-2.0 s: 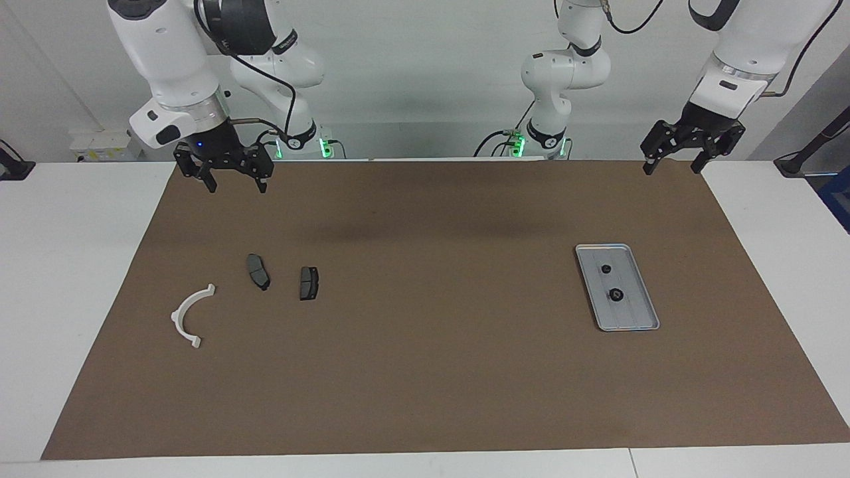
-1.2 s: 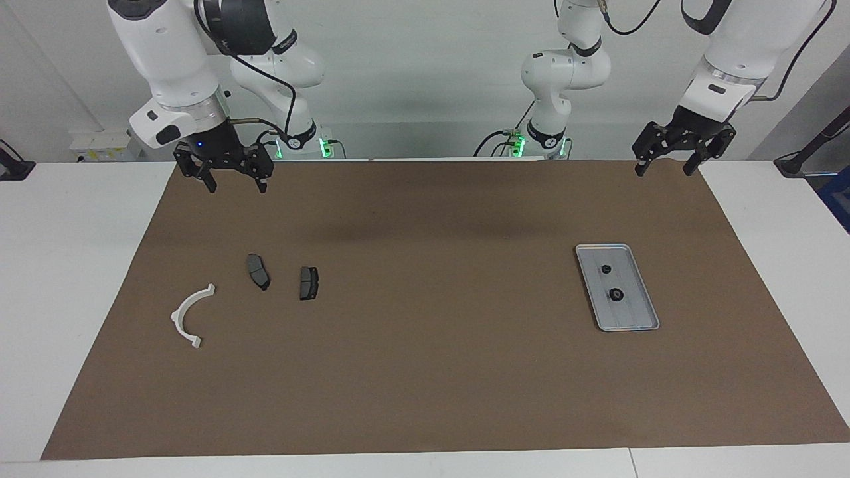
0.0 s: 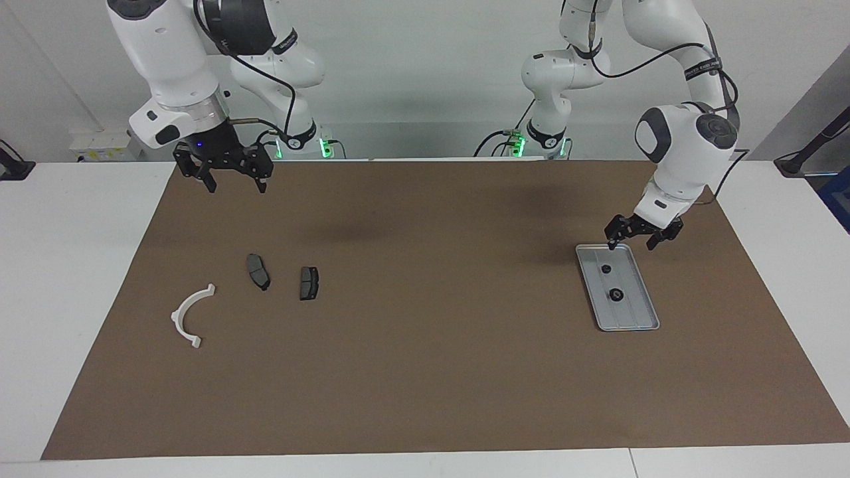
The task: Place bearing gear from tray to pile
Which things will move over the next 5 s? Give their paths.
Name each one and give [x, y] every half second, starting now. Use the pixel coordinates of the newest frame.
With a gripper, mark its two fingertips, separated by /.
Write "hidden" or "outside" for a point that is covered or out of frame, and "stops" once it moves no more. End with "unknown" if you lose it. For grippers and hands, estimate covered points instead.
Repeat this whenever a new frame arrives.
small black bearing gear: [606, 268] [606, 268] [606, 268] [606, 268] [594, 269] [575, 271] [553, 272] [469, 271] stops
robot's left gripper: [613, 248]/[649, 247] [603, 263]/[637, 263] [597, 273]/[630, 273] [592, 272]/[625, 271] [600, 273]/[618, 273] [607, 274]/[615, 274] [553, 275]/[562, 273] [466, 274]/[474, 270] [463, 276]/[471, 272] [464, 282]/[489, 270] [582, 280]/[616, 271]
robot's right gripper: [215, 189]/[261, 190] [213, 189]/[260, 189] [206, 189]/[252, 190] [208, 190]/[254, 191] [233, 234]/[276, 236] [250, 263]/[290, 266] [249, 263]/[290, 266] [249, 263]/[290, 266] [251, 263]/[292, 266] [285, 256]/[324, 262] [346, 240]/[383, 249]

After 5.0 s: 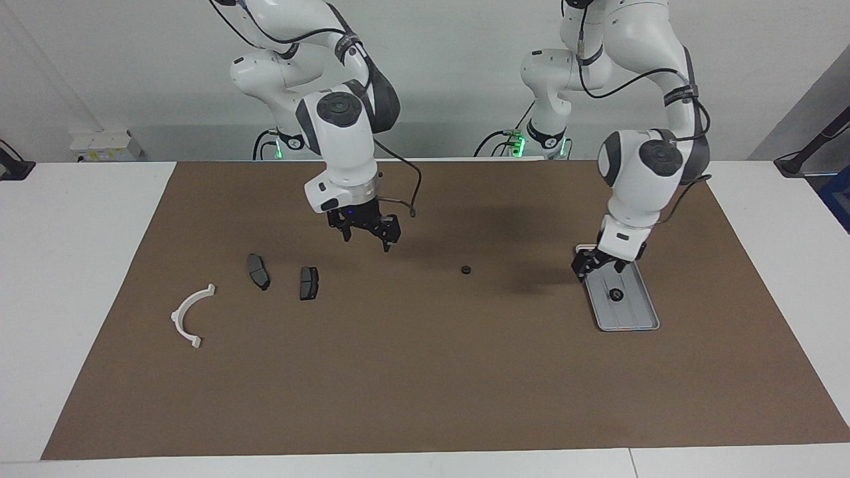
small black bearing gear: [466, 270] [466, 270] [466, 270] [466, 270] [466, 270] [466, 270] [466, 270] [467, 271] [388, 268] [280, 290] [254, 315]
large black bearing gear: [616, 293] [616, 293] [616, 293] [616, 293] [616, 293] [616, 293] [621, 291] [635, 284] [587, 274] [499, 255] [476, 257]
robot's left gripper: [581, 280]/[614, 271] [616, 276]/[647, 271] [609, 286]/[639, 282] [602, 293]/[632, 289] [601, 294]/[628, 290] [610, 294]/[622, 292] [618, 290]/[630, 289] [629, 280]/[642, 278] [587, 274]/[600, 272] [477, 250]/[489, 247] [448, 254]/[460, 251]
robot's right gripper: [346, 240]/[382, 249] [398, 243]/[433, 254] [441, 254]/[474, 268] [451, 262]/[483, 276] [453, 264]/[480, 276] [458, 266]/[478, 274] [463, 269]/[471, 273] [454, 269]/[462, 273] [390, 265]/[400, 268] [255, 295]/[266, 293] [219, 329]/[230, 328]

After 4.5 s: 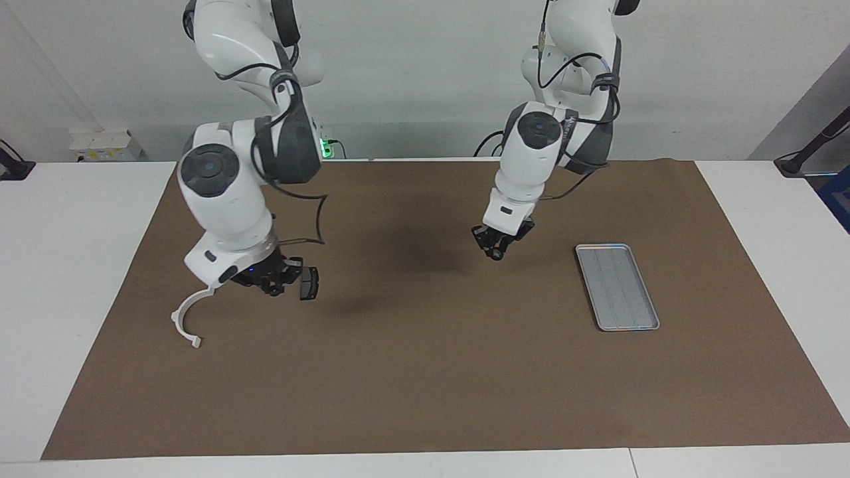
small black bearing gear: [275, 291] [253, 316] [232, 341] [230, 348] stops
large black bearing gear: [495, 254] [475, 257] [455, 260] [451, 264] stops
robot's left gripper: [474, 249]/[486, 246] [448, 255]/[459, 251] [445, 264]/[456, 260] [444, 267]/[456, 263] [442, 267]/[453, 264] [436, 269]/[463, 261] [513, 276]/[547, 267] [629, 254]/[665, 245] [655, 215]/[692, 206] [647, 192]/[686, 185] [647, 178]/[688, 172]
robot's right gripper: [250, 296]/[262, 295] [219, 331]/[230, 329] [224, 347]/[234, 345] [224, 348]/[235, 346] [215, 341]/[256, 333] [241, 302]/[285, 296] [286, 272]/[329, 274] [358, 244]/[395, 257] [409, 238]/[441, 251] [433, 249]/[463, 262] [433, 262]/[464, 275]

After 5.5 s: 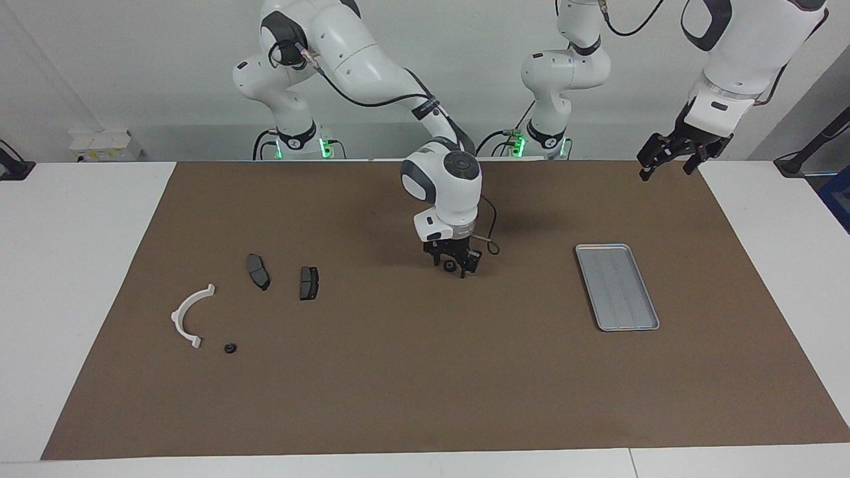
large black bearing gear: [449, 266] [450, 266] [423, 271] [304, 298] [262, 324] [266, 335] stops
robot's right gripper: [438, 265]/[462, 276] [444, 270]/[456, 275] [404, 275]/[418, 280] [283, 302]/[299, 302] [255, 330]/[270, 328] [258, 341]/[273, 339] [250, 340]/[281, 337] [239, 330]/[282, 326] [229, 299]/[274, 295] [213, 197]/[261, 194] [214, 157]/[261, 154]

